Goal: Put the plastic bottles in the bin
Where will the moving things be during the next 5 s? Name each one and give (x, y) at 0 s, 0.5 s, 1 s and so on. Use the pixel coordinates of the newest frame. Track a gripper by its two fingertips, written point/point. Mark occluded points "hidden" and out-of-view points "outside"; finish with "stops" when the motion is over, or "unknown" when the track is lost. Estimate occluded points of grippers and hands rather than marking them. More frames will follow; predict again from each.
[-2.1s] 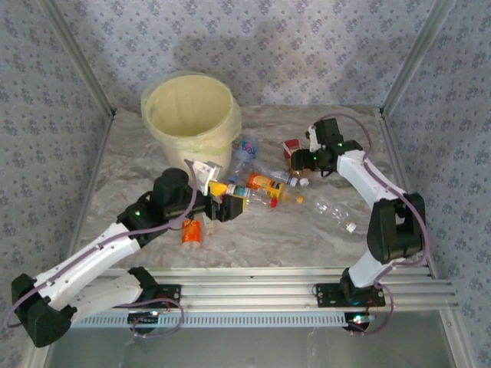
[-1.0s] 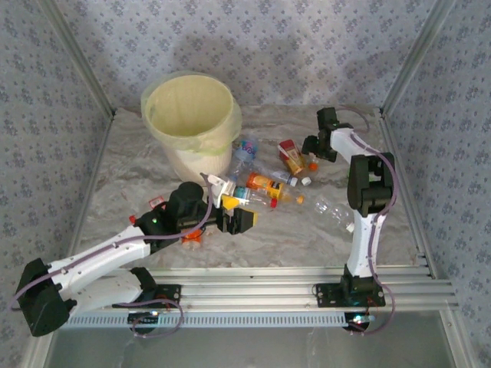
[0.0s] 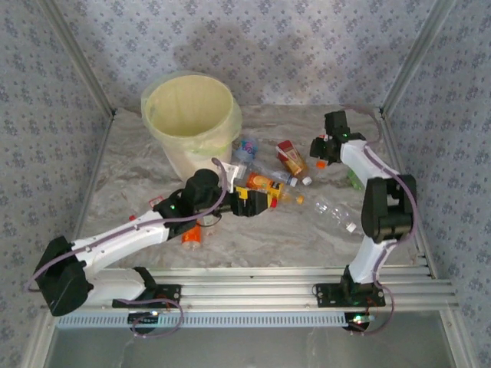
clear bottle with orange cap and orange label: (322, 149) (298, 163) (285, 174) (278, 182) (276, 182) (272, 184) (260, 172) (248, 160) (236, 149) (206, 110) (192, 100)
robot's left gripper: (253, 190)/(271, 194) (252, 166)/(269, 167) (264, 163)/(276, 163) (269, 165)/(280, 164) (272, 173)/(284, 171) (275, 173)/(282, 171) (268, 169)/(275, 168) (256, 162)/(264, 161) (230, 134)/(239, 132) (196, 95)/(207, 93) (178, 89)/(189, 86)
robot's right gripper: (317, 147)/(331, 150) (290, 164)/(304, 163) (272, 185)/(284, 181) (270, 188)/(281, 184) (268, 187)/(280, 183) (264, 191)/(276, 186) (259, 188)/(271, 182) (252, 186)/(271, 176) (255, 187)/(276, 175) (266, 176)/(291, 168) (276, 161)/(304, 158)

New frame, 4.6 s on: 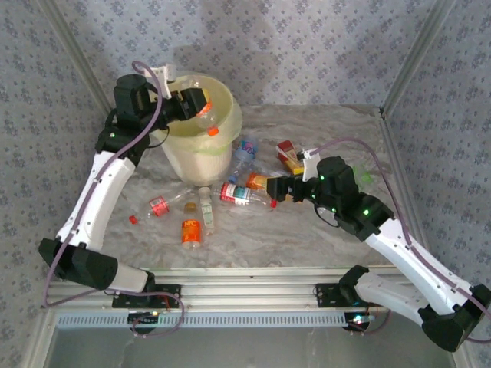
clear bottle with orange cap and orange label: (202, 105) (190, 100) (184, 98) (189, 103) (194, 109) (198, 125) (194, 135) stops
robot's left gripper: (193, 93)/(204, 90) (177, 90)/(188, 86) (176, 84)/(188, 81) (174, 85)/(186, 84) (190, 100)/(203, 100) (192, 112)/(212, 113) (182, 96)/(209, 97) (177, 150)/(201, 147) (181, 187)/(201, 182) (187, 189)/(204, 187) (188, 190)/(205, 189)
robot's right gripper: (268, 174)/(294, 166) (276, 160)/(304, 158) (272, 160)/(300, 158) (273, 162)/(300, 159) (278, 172)/(307, 167) (288, 184)/(314, 181) (276, 196)/(296, 188) (254, 194)/(270, 184) (240, 187)/(252, 176) (239, 198)/(252, 184) (237, 206)/(251, 189)

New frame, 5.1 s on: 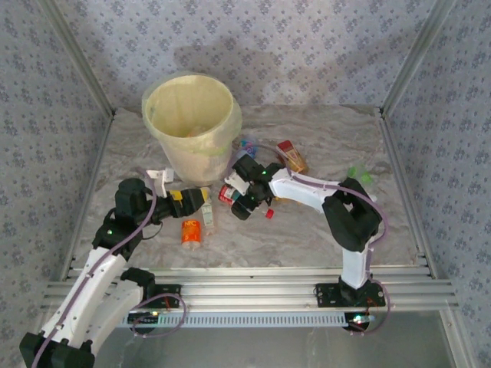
red-capped water bottle with red and teal label: (241, 200) (241, 201) (240, 204) (243, 202) (247, 200) (248, 200) (248, 201) (244, 191) (238, 176) (231, 160) (222, 142)
robot's left gripper: (188, 191)/(205, 190) (189, 191)/(205, 190) (189, 193)/(206, 192) (205, 198)/(221, 199) (226, 197)/(241, 194) (234, 192)/(246, 187) (235, 188)/(246, 182) (237, 187)/(244, 182) (237, 182)/(243, 178) (225, 158)/(232, 155) (192, 98)/(204, 98)
robot's right gripper: (237, 208)/(251, 191) (239, 213)/(253, 196) (242, 215)/(252, 202) (248, 213)/(260, 203) (245, 209)/(257, 200) (242, 213)/(253, 204) (241, 213)/(252, 204) (240, 213)/(251, 204) (237, 214)/(253, 200) (246, 206)/(264, 188) (257, 195)/(278, 179)

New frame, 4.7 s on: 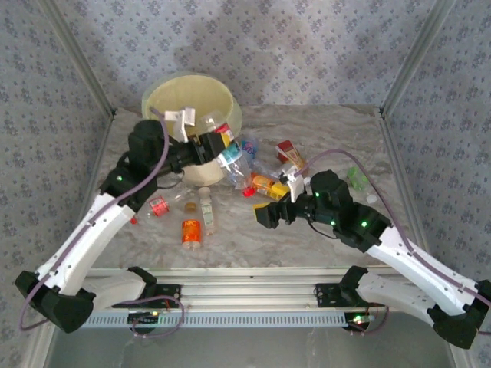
red-capped water bottle with red and teal label: (229, 153) (217, 134) (206, 115) (201, 107) (205, 117) (209, 127) stops
square clear bottle with white cap and pale label: (207, 212) (207, 212) (207, 212) (207, 212) (207, 212) (207, 212) (207, 212) (207, 212) (209, 211) (214, 210) (221, 211)
robot's left gripper: (217, 137)/(225, 135) (177, 80)/(191, 79) (177, 71)/(193, 72) (196, 94)/(211, 94) (190, 97)/(217, 97) (168, 117)/(196, 119) (165, 178)/(189, 178) (162, 186)/(186, 186) (164, 187)/(187, 186) stops
robot's right gripper: (252, 201)/(271, 183) (257, 194)/(278, 178) (261, 190)/(284, 177) (277, 187)/(302, 182) (258, 201)/(280, 195) (226, 215)/(248, 209) (204, 216)/(227, 211) (196, 217)/(216, 212) (195, 218)/(217, 213) (206, 223)/(227, 213) (207, 222)/(224, 209)

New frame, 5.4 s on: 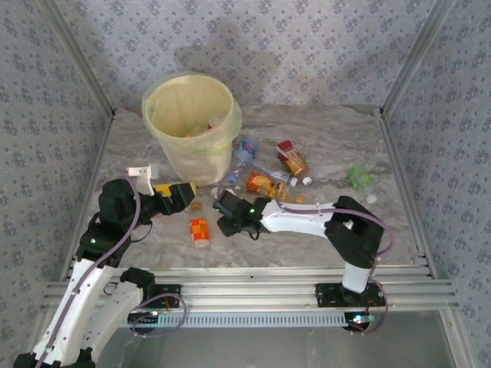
square clear bottle with white cap and pale label: (226, 211) (239, 198) (246, 190) (245, 189) (245, 172) (233, 135) (198, 99) (188, 108) (196, 126) (199, 130) (199, 130)
robot's left gripper: (171, 184)/(192, 182) (207, 195)/(223, 189) (232, 190)/(245, 179) (239, 188)/(248, 179) (240, 180)/(248, 174) (227, 132)/(239, 131) (182, 93)/(198, 90) (174, 106)/(191, 102) (176, 118)/(197, 112) (170, 105)/(196, 100) (189, 151)/(209, 151)
robot's right gripper: (222, 221)/(236, 212) (242, 206)/(256, 199) (244, 202)/(257, 195) (243, 204)/(256, 196) (241, 206)/(261, 192) (264, 201)/(286, 186) (269, 196)/(294, 185) (268, 195)/(294, 186) (270, 193)/(296, 185) (276, 187)/(300, 182) (283, 183)/(303, 180)

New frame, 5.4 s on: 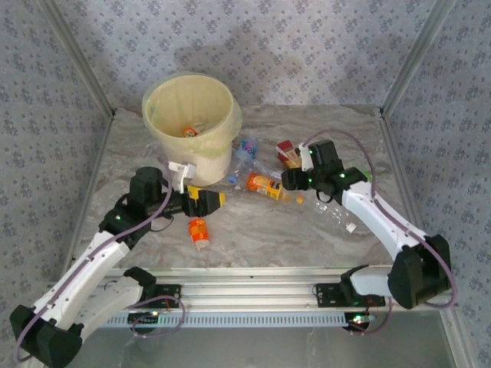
clear bottle with white cap and blue neck ring: (272, 173) (272, 173) (272, 173) (272, 175) (269, 178) (267, 182) (265, 184) (266, 185) (269, 186) (269, 188) (268, 191)
juice bottle with yellow cap and orange-yellow label: (272, 189) (272, 189) (272, 189) (271, 191) (267, 196) (264, 202) (261, 205) stops
robot's left gripper: (206, 190)/(223, 193) (216, 197)/(232, 203) (221, 200)/(237, 206) (225, 202)/(241, 208) (226, 203)/(242, 209) (226, 203)/(243, 210) (228, 204)/(245, 211) (234, 199)/(251, 203) (241, 189)/(258, 186) (250, 176)/(266, 171) (253, 175)/(266, 166)
robot's right gripper: (285, 174)/(302, 171) (286, 167)/(301, 163) (274, 172)/(286, 165) (272, 175)/(286, 165) (265, 183)/(279, 173) (268, 186)/(283, 176) (266, 190)/(279, 179) (270, 191)/(281, 183) (269, 187)/(280, 181) (263, 195)/(274, 189) (264, 201)/(275, 194)

